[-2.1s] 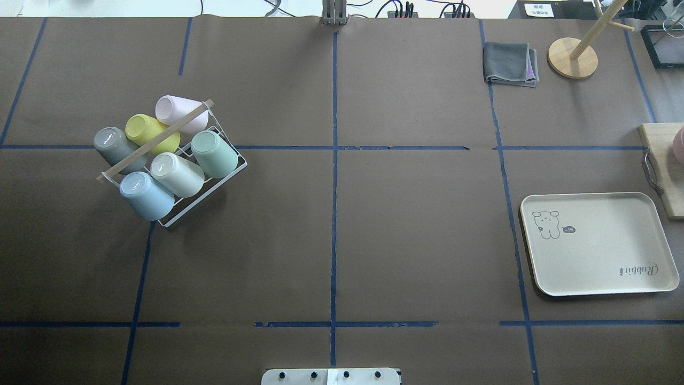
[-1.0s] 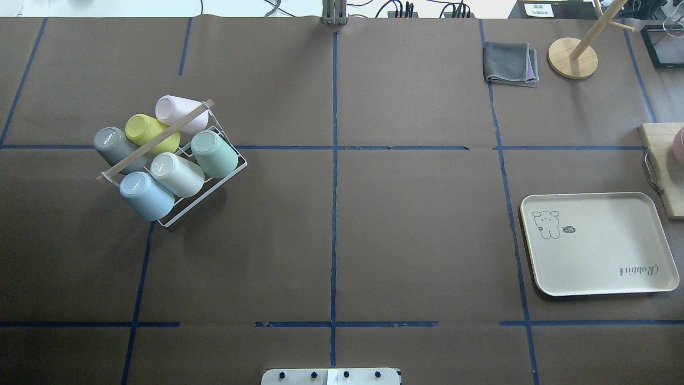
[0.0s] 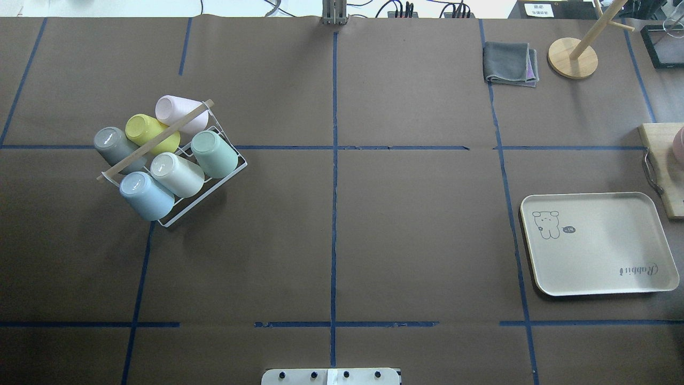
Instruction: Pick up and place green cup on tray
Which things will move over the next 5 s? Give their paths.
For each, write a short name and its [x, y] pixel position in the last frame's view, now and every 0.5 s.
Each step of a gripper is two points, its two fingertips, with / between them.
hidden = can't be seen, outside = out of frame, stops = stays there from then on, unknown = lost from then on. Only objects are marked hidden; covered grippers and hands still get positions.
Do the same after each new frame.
cream rectangular tray: [598, 244] [598, 244] [598, 244] [598, 244] [598, 244] [598, 244] [581, 238] [532, 229] [451, 226] [370, 224] [332, 225]
robot's right gripper: [679, 207]/outside [661, 218]/outside [652, 228]/outside [650, 233]/[678, 231] [649, 236]/[673, 234] [651, 237]/[668, 235] [655, 234]/[656, 234] [597, 210]/[598, 210] [498, 202]/[500, 202] [417, 213]/[419, 213] [400, 222]/[402, 222]

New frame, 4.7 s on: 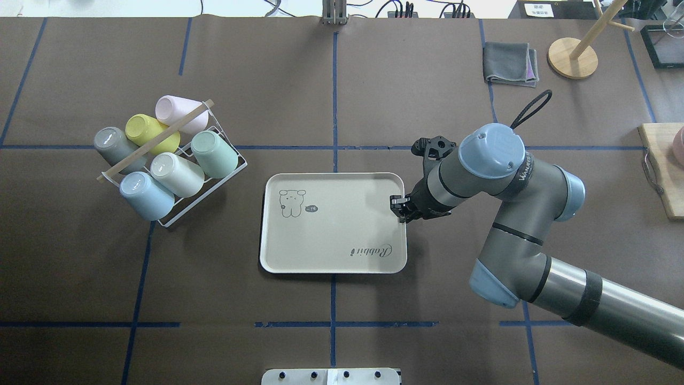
robot's left gripper: outside outside outside outside [36, 135]/[66, 163] [160, 144]/[187, 185] [225, 143]/[240, 190] [256, 133]/[246, 175] [260, 135]/[239, 171] [244, 140]/[216, 173] [248, 155]/[217, 183]
robot's right gripper: [404, 219]/[405, 219] [401, 223]/[403, 223] [404, 220]/[429, 222] [474, 196]/[512, 204] [541, 182]/[579, 189] [587, 186]/[625, 189] [607, 186]/[646, 188] [622, 188]/[661, 190] [629, 192]/[667, 193] [630, 193]/[669, 195] [639, 192]/[678, 194]

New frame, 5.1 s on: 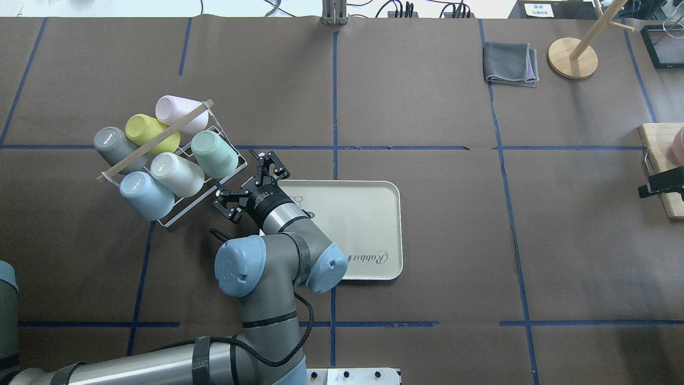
green cup: [215, 154] [215, 154] [215, 154] [214, 154] [213, 153] [213, 153] [211, 152] [205, 147] [187, 135] [172, 124] [181, 121]
robot's left gripper: [249, 153]/[217, 181] [246, 146]/[212, 173] [237, 142]/[204, 168] [231, 143]/[198, 169] [229, 142]/[196, 168] [227, 141]/[195, 166] [225, 139]/[194, 164] [219, 136]/[194, 157] [201, 124]/[179, 146] [193, 110]/[171, 135] [193, 106]/[187, 141]

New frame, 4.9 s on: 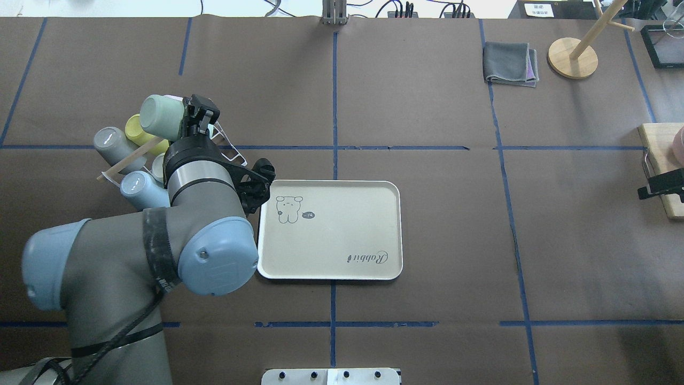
green cup: [164, 117] [229, 132] [308, 148] [326, 173] [332, 190] [338, 207] [344, 213] [345, 212] [345, 211] [343, 212] [340, 213]
robot's left gripper: [190, 103]/[176, 135] [226, 120]/[243, 154] [293, 140]/[324, 159] [315, 166]/[342, 179] [318, 193]/[345, 206] [328, 206]/[356, 219] [333, 206]/[363, 221] [332, 206]/[363, 221] [332, 206]/[363, 221] [329, 204]/[360, 219] [324, 203]/[357, 219]

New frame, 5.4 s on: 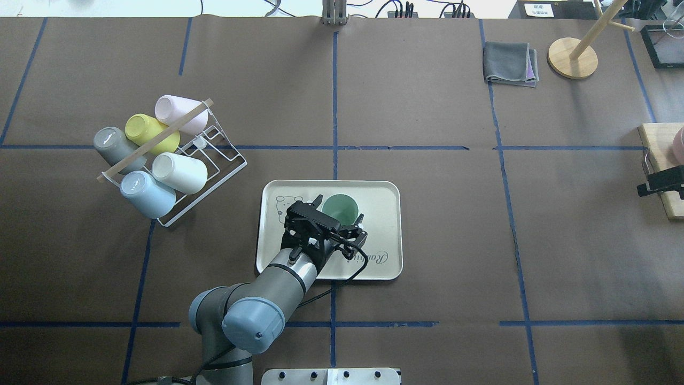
robot's left gripper: [322, 198]/[360, 216] [322, 180]/[364, 202] [288, 140]/[332, 164] [221, 99]/[262, 122] [111, 67]/[153, 86] outside/[41, 98] outside outside outside outside outside
robot's right gripper: [641, 191]/[680, 194] [641, 191]/[680, 194] [657, 183]/outside [683, 179]/outside outside outside outside outside outside outside outside

